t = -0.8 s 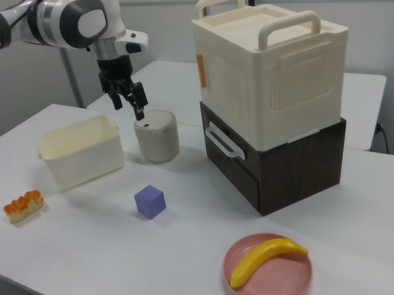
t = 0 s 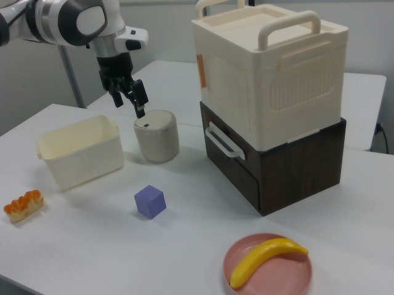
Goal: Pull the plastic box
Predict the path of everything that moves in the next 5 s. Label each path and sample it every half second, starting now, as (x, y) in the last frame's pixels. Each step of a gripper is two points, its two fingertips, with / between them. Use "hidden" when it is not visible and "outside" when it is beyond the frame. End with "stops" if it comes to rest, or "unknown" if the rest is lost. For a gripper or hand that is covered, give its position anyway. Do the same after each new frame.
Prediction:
cream open plastic box: (81, 152) (81, 152) (81, 152) (81, 152) (81, 152) (81, 152) (81, 152) (81, 152) (81, 152) (83, 156) (86, 159)
gripper: (141, 117)/(121, 107) (141, 118)/(121, 108) (142, 118)/(122, 108) (141, 118)/(121, 109) (143, 113)/(112, 115) (115, 113)/(84, 122) (100, 131)/(75, 143) (103, 135)/(78, 147) (106, 147)/(81, 159) (112, 159)/(87, 170) (117, 159)/(92, 170)

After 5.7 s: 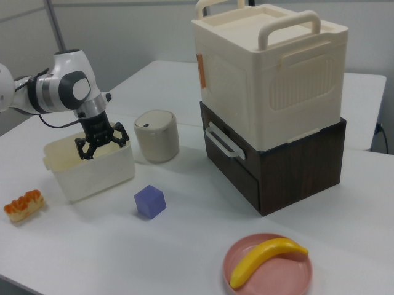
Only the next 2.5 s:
gripper: (123, 155)/(97, 167) (127, 156)/(101, 167) (125, 145)/(97, 154) (117, 127)/(89, 132) (137, 120)/(113, 117) (146, 118)/(124, 112)

